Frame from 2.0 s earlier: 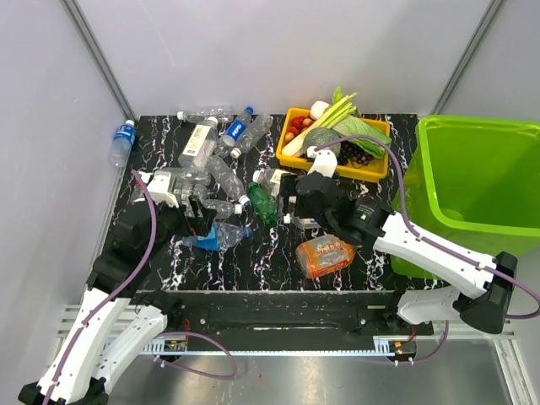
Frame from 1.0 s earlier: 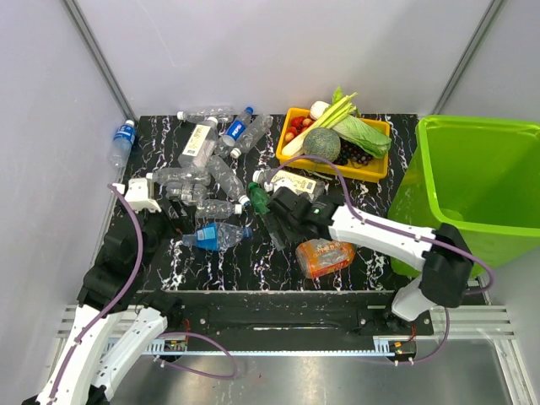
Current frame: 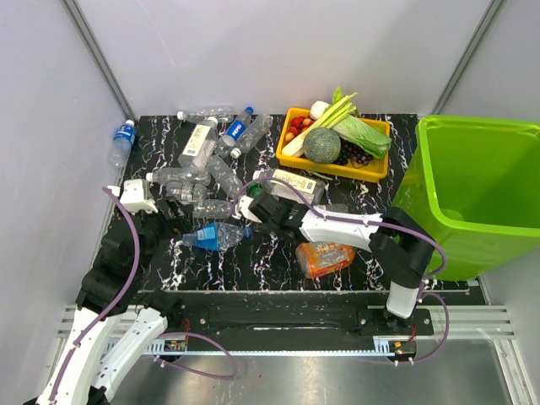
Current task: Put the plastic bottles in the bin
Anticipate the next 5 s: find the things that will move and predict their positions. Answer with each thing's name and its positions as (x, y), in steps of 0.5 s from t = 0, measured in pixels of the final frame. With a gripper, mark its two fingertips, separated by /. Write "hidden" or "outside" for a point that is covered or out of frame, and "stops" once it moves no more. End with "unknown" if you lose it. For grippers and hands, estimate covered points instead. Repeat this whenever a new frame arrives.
clear bottle with blue and orange label: (317, 217) (318, 216) (318, 214) (318, 213) hidden hidden hidden (462, 153) hidden hidden hidden
robot's left gripper: (160, 208)/(191, 204) (159, 208)/(190, 204) (159, 208)/(190, 204) (164, 208)/(194, 205) (178, 213)/(207, 213) (178, 213)/(207, 214) (179, 213)/(207, 214) (180, 214)/(209, 215) (177, 214)/(206, 214) stops
robot's right gripper: (282, 222)/(287, 204) (285, 226)/(288, 210) (288, 218)/(290, 209) (279, 205)/(284, 196) (277, 168)/(287, 160) (342, 93)/(357, 86) (428, 71)/(446, 67) (444, 127)/(459, 125) (437, 143)/(461, 141) (426, 138)/(456, 135) (353, 158)/(383, 140)

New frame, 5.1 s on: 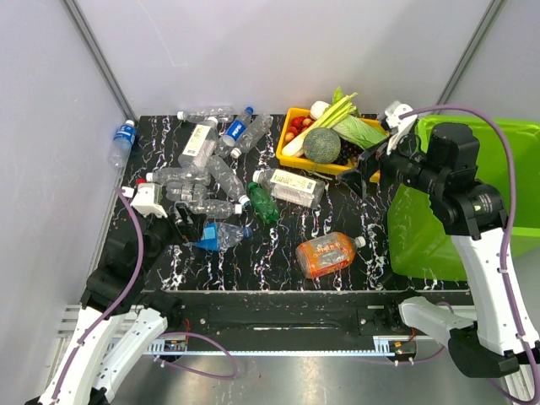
wide bottle with orange label: (327, 254) (327, 254) (328, 254) (328, 254) (309, 251) (292, 248) (291, 246) (286, 242) (280, 245) (280, 240) (281, 221)
robot's right gripper: (339, 174)/(363, 152) (305, 236)/(310, 204) (306, 263)/(303, 233) (316, 267)/(314, 239) (288, 261)/(288, 237) (276, 249)/(281, 222) (309, 264)/(314, 237) (319, 266)/(324, 239) (312, 267)/(319, 245) (314, 261)/(317, 253) (312, 243)/(317, 235)

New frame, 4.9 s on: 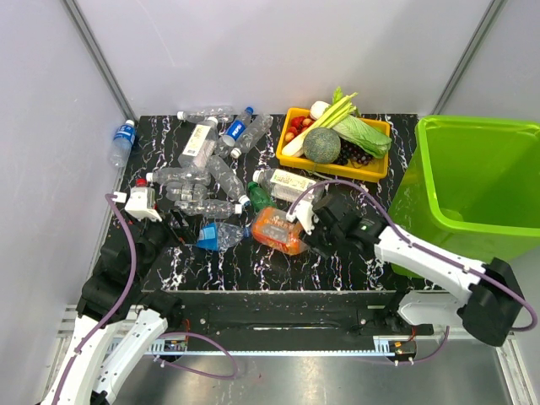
wide bottle with orange label: (281, 231) (279, 158) (401, 78) (501, 95) hidden hidden hidden hidden (451, 215) stops
robot's right gripper: (314, 249)/(318, 241) (307, 192)/(315, 184) (399, 123)/(414, 123) (473, 156)/(489, 161) (458, 160)/(492, 168) (417, 136)/(449, 136) (303, 162)/(330, 153) (262, 197)/(286, 190) (256, 208)/(279, 202) (258, 210)/(274, 205) (266, 215)/(281, 212)

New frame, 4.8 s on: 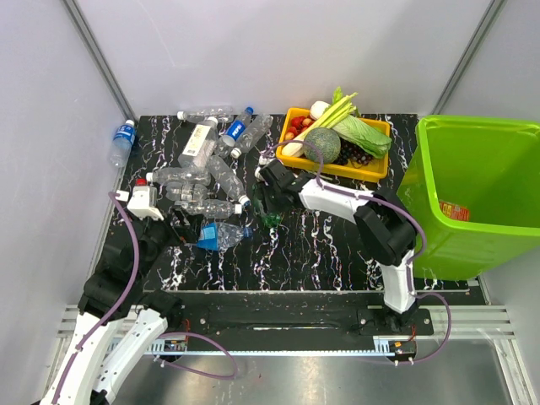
green bottle: (267, 206) (279, 186) (321, 154) (394, 159) (454, 162) hidden hidden hidden hidden hidden hidden
robot's left gripper: (173, 214)/(202, 214) (175, 214)/(204, 213) (176, 214)/(205, 213) (176, 214)/(205, 214) (176, 214)/(205, 214) (177, 214)/(205, 213) (169, 223)/(197, 212) (168, 235)/(183, 213) (183, 248)/(193, 226) (190, 245)/(194, 236) (186, 234)/(187, 232)
robot's right gripper: (263, 213)/(278, 209) (269, 202)/(284, 200) (328, 144)/(349, 144) (436, 145)/(461, 155) (439, 152)/(476, 170) (403, 137)/(442, 144) (308, 167)/(335, 156) (301, 193)/(324, 181) (297, 203)/(318, 191) (295, 206)/(316, 194) (284, 215)/(304, 203)

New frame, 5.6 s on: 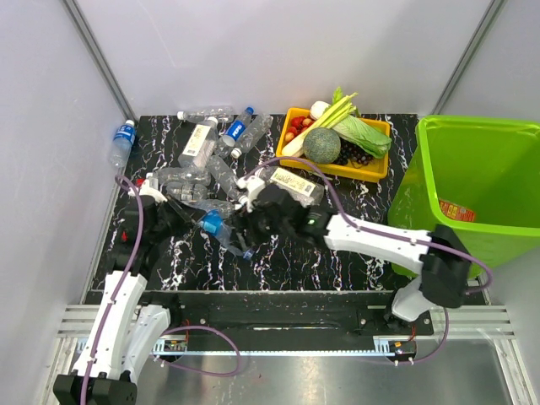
crumpled bottle with light blue label: (223, 232) (232, 223) (284, 171) (364, 131) (472, 121) hidden hidden hidden hidden hidden hidden
robot's left gripper: (203, 213)/(204, 212) (199, 216)/(201, 215) (192, 219)/(214, 211) (190, 217)/(215, 212) (189, 216)/(213, 211) (187, 216)/(212, 211) (159, 230)/(184, 213) (169, 237)/(187, 215) (189, 218)/(201, 195) (190, 220)/(202, 197) (191, 231)/(202, 211)
robot's right gripper: (229, 242)/(246, 229) (224, 234)/(225, 233) (268, 198)/(268, 198) (377, 133)/(377, 133) (469, 146)/(476, 148) (444, 147)/(483, 157) (387, 143)/(425, 142) (314, 181)/(339, 170) (300, 204)/(320, 192) stops

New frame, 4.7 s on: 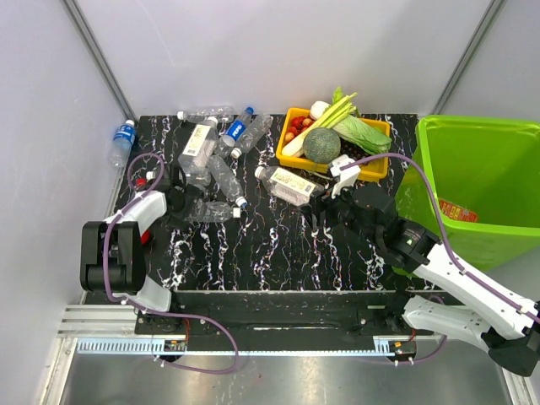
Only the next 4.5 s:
clear bottle with white cap: (208, 212) (214, 217) (221, 221) (234, 231) (238, 242) (257, 214) (301, 169) (416, 115) (483, 100) hidden
robot's left gripper: (190, 222)/(201, 200) (193, 233)/(203, 215) (208, 217)/(221, 206) (236, 214)/(249, 217) (236, 223)/(248, 229) (232, 221)/(251, 230) (220, 215)/(243, 223) (208, 213)/(234, 219) (204, 212)/(231, 217) (201, 213)/(228, 217)
robot's right gripper: (300, 206)/(320, 194) (297, 208)/(318, 196) (287, 211)/(307, 202) (259, 204)/(279, 197) (231, 213)/(248, 207) (233, 202)/(243, 200) (293, 147)/(307, 143) (415, 93)/(442, 92) (471, 107)/(507, 110) (444, 121)/(501, 125)

